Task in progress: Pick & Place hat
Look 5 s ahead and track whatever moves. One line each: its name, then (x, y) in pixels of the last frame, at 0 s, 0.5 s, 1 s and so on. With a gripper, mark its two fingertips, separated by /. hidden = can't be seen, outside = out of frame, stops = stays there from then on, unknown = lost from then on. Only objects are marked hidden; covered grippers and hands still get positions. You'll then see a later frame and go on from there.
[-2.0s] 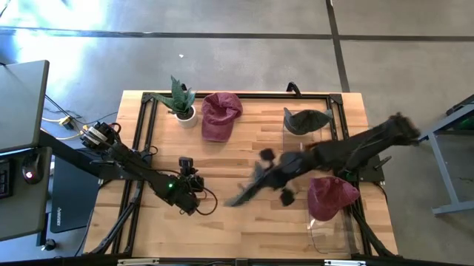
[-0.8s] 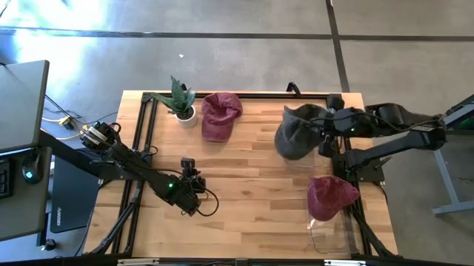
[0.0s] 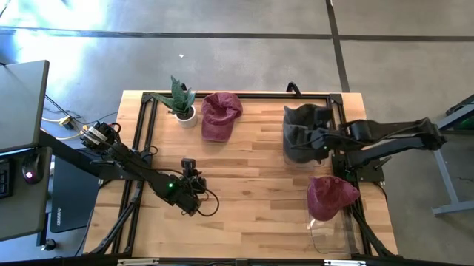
dark gray cap: (301, 143) (301, 134) stops
maroon cap: (220, 116) (220, 116) (220, 116) (220, 116) (220, 116) (220, 116) (220, 115) (219, 111) (228, 128) (227, 181) (226, 185)
robot's left gripper: (202, 173)/(202, 179) (203, 174)/(203, 180) (205, 175)/(205, 181) (208, 176)/(209, 182) (207, 162)/(208, 167) (215, 147)/(214, 153) (218, 141)/(218, 149) (215, 128)/(215, 134) (225, 142)/(225, 142) (210, 184)/(210, 184) (210, 167)/(210, 167)
robot's right gripper: (308, 130)/(308, 128) (308, 119)/(308, 117) (301, 114)/(305, 105) (296, 150)/(297, 142) (296, 135)/(298, 131) (273, 165)/(274, 162) (272, 172)/(272, 170) stops

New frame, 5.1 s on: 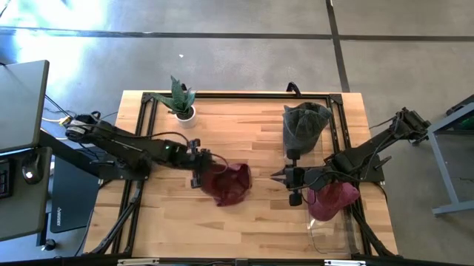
maroon cap: (226, 183) (226, 178) (225, 175) (224, 174) (228, 181) (230, 198) (234, 208) (224, 197) (223, 181) (222, 174) (223, 171)
robot's left gripper: (209, 165)/(209, 165) (209, 152)/(209, 155) (204, 142)/(206, 153) (209, 165)/(211, 176) (228, 182)/(227, 185) (234, 200)/(234, 200) (220, 181)/(220, 181) (199, 180)/(199, 180) (192, 183)/(192, 183) (196, 186)/(196, 186) (207, 193)/(207, 193)
robot's right gripper: (271, 177)/(271, 176) (258, 196)/(257, 191) (245, 207)/(241, 198) (246, 194)/(242, 188) (243, 204)/(243, 203) (243, 212)/(242, 212) (243, 217)/(243, 217) (225, 203)/(225, 203) (222, 181)/(221, 174) (228, 169)/(228, 161) (235, 193)/(234, 188)

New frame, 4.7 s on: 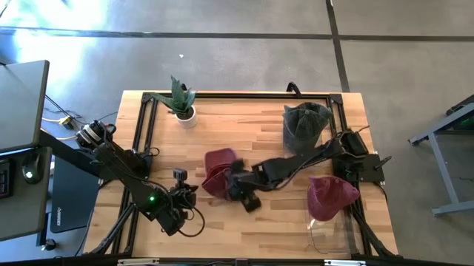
maroon cap: (222, 174) (223, 168) (225, 168) (226, 169) (225, 171) (225, 181) (224, 180) (221, 181) (231, 194) (232, 193) (228, 189)
robot's left gripper: (197, 187)/(197, 187) (213, 191)/(213, 191) (220, 194)/(220, 194) (226, 192)/(223, 198) (219, 186)/(217, 191) (218, 199)/(217, 199) (217, 196)/(217, 196) (217, 194)/(217, 194) (221, 212)/(221, 212) (229, 199)/(224, 207) (235, 203)/(232, 211)
robot's right gripper: (234, 189)/(232, 181) (229, 181)/(229, 178) (241, 175)/(241, 174) (256, 182)/(256, 181) (255, 183)/(255, 182) (250, 203)/(247, 197) (243, 198)/(239, 190) (241, 197)/(239, 192) (248, 215)/(247, 214) (250, 217)/(249, 217) (244, 206)/(244, 206)

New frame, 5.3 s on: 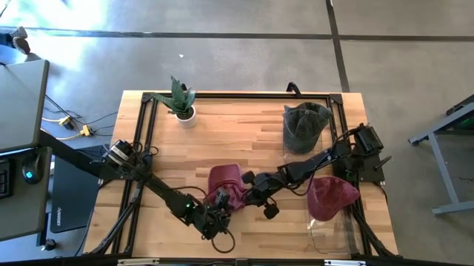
robot's left gripper: (234, 208)/(231, 215) (224, 210)/(223, 213) (226, 208)/(226, 209) (233, 207)/(233, 207) (237, 214)/(237, 214) (224, 202)/(224, 202) (196, 196)/(196, 196) (205, 205)/(205, 206) (232, 212)/(229, 219) (235, 205)/(233, 209) (235, 209)/(235, 209)
robot's right gripper: (244, 205)/(243, 204) (246, 214)/(244, 210) (252, 201)/(249, 190) (253, 202)/(250, 193) (250, 203)/(248, 195) (249, 211)/(246, 202) (233, 205)/(233, 204) (249, 185)/(249, 185) (245, 195)/(245, 195) (245, 198)/(245, 197) (246, 200)/(246, 200)

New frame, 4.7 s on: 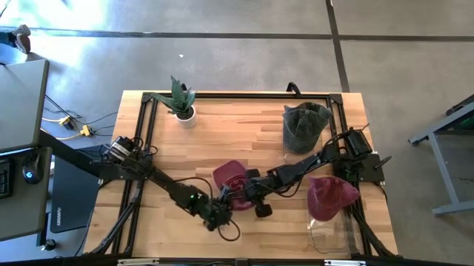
maroon cap: (234, 185) (230, 188) (230, 186) (230, 185) (234, 187) (239, 194) (240, 205) (243, 203) (240, 196) (240, 190) (238, 186)
robot's left gripper: (233, 209)/(232, 209) (234, 210)/(234, 210) (233, 208)/(233, 208) (237, 200)/(237, 200) (228, 195)/(226, 202) (220, 188)/(218, 195) (221, 192)/(220, 195) (223, 187)/(223, 188) (219, 181)/(219, 181) stops
robot's right gripper: (246, 199)/(246, 199) (245, 198)/(245, 196) (252, 210)/(247, 200) (248, 198)/(246, 193) (250, 212)/(248, 210) (251, 215)/(250, 213) (255, 225)/(254, 223) (258, 233)/(257, 231) (258, 234)/(255, 229) (261, 219)/(255, 207) (263, 204)/(259, 195)

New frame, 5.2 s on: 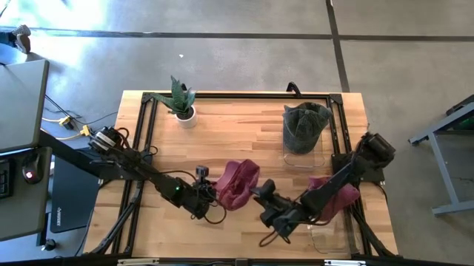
maroon cap: (237, 185) (236, 185) (234, 190) (253, 185) (273, 181) (292, 177) (313, 193) (330, 206) stops
robot's left gripper: (216, 184)/(216, 184) (216, 184)/(216, 184) (214, 179)/(214, 179) (215, 186)/(213, 193) (207, 178)/(205, 189) (204, 174)/(203, 185) (206, 175)/(205, 186) (210, 174)/(210, 185) (211, 171)/(211, 182) (215, 165)/(216, 176) (216, 166)/(217, 177)
robot's right gripper: (255, 199)/(252, 191) (250, 195)/(248, 193) (252, 213)/(250, 210) (247, 200)/(246, 198) (256, 192)/(255, 189) (302, 182)/(301, 179) (331, 193)/(331, 190) (341, 206)/(342, 203) (340, 204)/(342, 201) (335, 192)/(337, 188) (343, 195)/(348, 187)

